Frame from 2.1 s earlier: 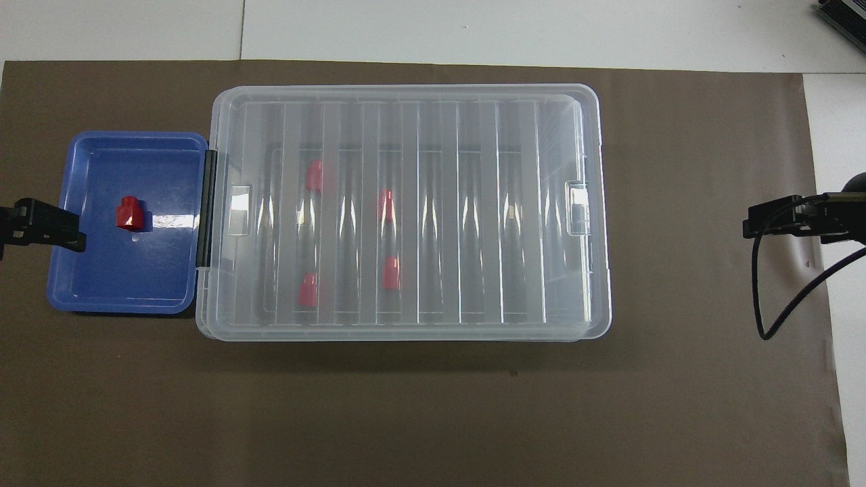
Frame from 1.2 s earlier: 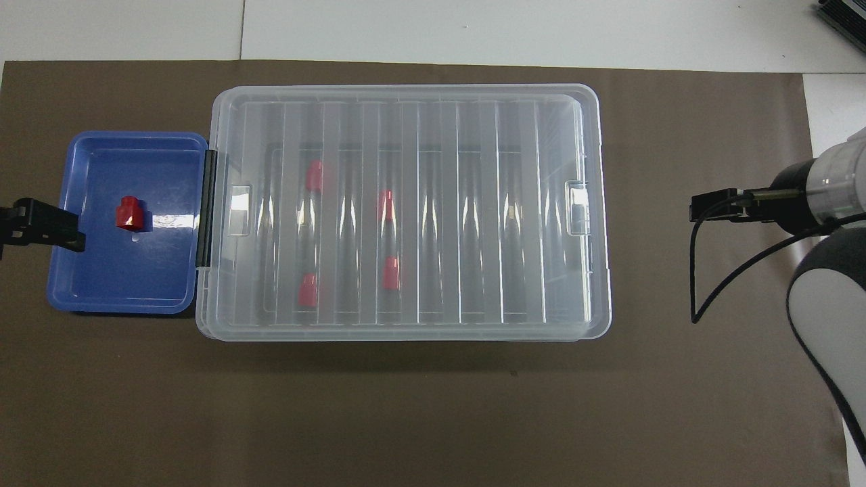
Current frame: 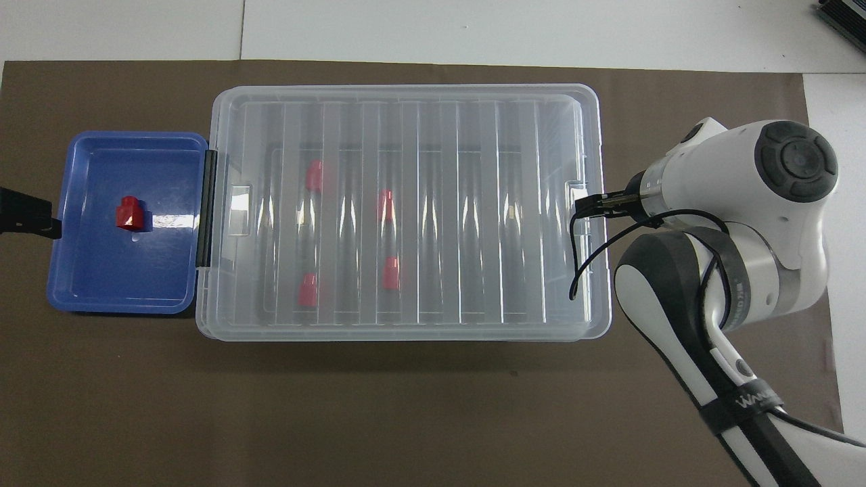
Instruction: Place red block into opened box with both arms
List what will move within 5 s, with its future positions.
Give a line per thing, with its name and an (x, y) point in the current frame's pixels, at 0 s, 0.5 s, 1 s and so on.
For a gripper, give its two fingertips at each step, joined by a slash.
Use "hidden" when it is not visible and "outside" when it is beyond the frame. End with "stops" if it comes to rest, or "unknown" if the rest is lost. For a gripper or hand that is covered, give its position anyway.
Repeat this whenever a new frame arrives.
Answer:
clear plastic box lid: (409, 212) (427, 212) (458, 212) (482, 213) (503, 214) (520, 215) (528, 215) (534, 216) stops
red block: (130, 214) (130, 214) (130, 214) (130, 214) (130, 214) (130, 214) (130, 214) (130, 214) (128, 212) (116, 200) (136, 187)
robot's left gripper: (49, 228)/outside (48, 219)/outside (49, 203)/outside (82, 176)/(19, 190) (122, 186)/(69, 197) (134, 194)/(85, 201) (149, 205)/(101, 208) (141, 208)/(119, 210) (139, 208)/(121, 209) (122, 191)/(104, 193) (144, 179)/(122, 185)
robot's right gripper: (641, 205)/(587, 210) (663, 203)/(609, 206) (692, 203)/(638, 203) (718, 203)/(663, 202) (737, 208)/(682, 207) (753, 211)/(697, 210) (761, 213)/(705, 213) (768, 216)/(711, 215) (776, 219)/(719, 218) (787, 209)/(727, 209) (838, 220)/(768, 219)

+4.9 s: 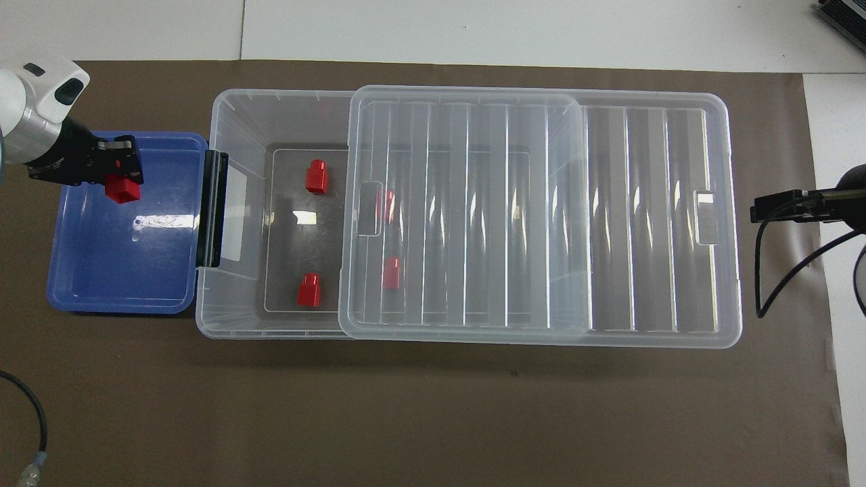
red block: (122, 187) (192, 189) (257, 176) (283, 199) (307, 215) (306, 221) stops
robot's left gripper: (134, 176)/(112, 180) (200, 180)/(178, 188) (269, 161)/(249, 171) (292, 186)/(273, 193) (315, 204)/(298, 210) (312, 211)/(295, 216) (309, 212)/(293, 217) (317, 208)/(276, 220) (315, 206)/(268, 221) (306, 206)/(256, 223) (294, 204)/(241, 225)
robot's right gripper: (822, 214)/(755, 214) outside/(794, 229) (855, 233)/(782, 228) stops

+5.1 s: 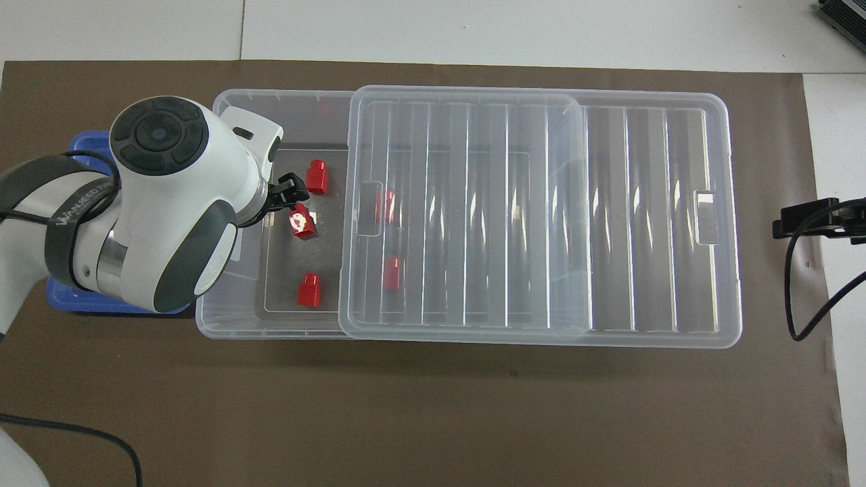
clear plastic box lid: (540, 216) (540, 216) (540, 216) (540, 216) (540, 216) (523, 216) (481, 215) (448, 215) (424, 215) (416, 214) (410, 214)
robot's left gripper: (288, 202)/(233, 224) (216, 189)/(150, 212) (54, 213)/outside (52, 231)/outside (78, 248)/outside (73, 255)/outside (68, 254)/outside stops
robot's right gripper: (852, 235)/(779, 230) (859, 230)/(786, 225) (832, 213)/(792, 213) (772, 192)/(771, 192) (740, 190)/(740, 190) (715, 188)/(715, 188) (673, 187)/(673, 187) (639, 184)/(638, 184) (620, 185)/(620, 186) (610, 186)/(609, 186) (606, 187)/(605, 187)

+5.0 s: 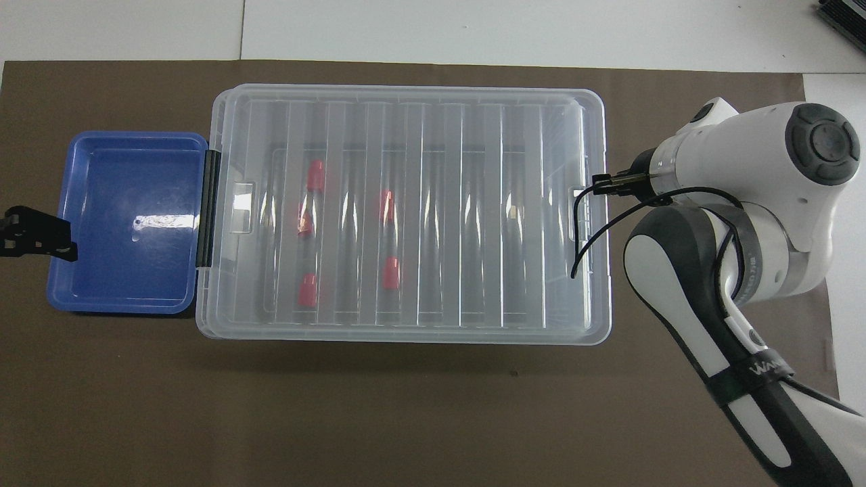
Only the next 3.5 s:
robot's right gripper: (606, 187)/(605, 187) (605, 187)/(605, 187) (603, 188)/(602, 188) (603, 188)/(602, 188) (625, 191)/(624, 191) (703, 205)/(668, 204) (818, 237)/(745, 229) (823, 240)/(749, 237)

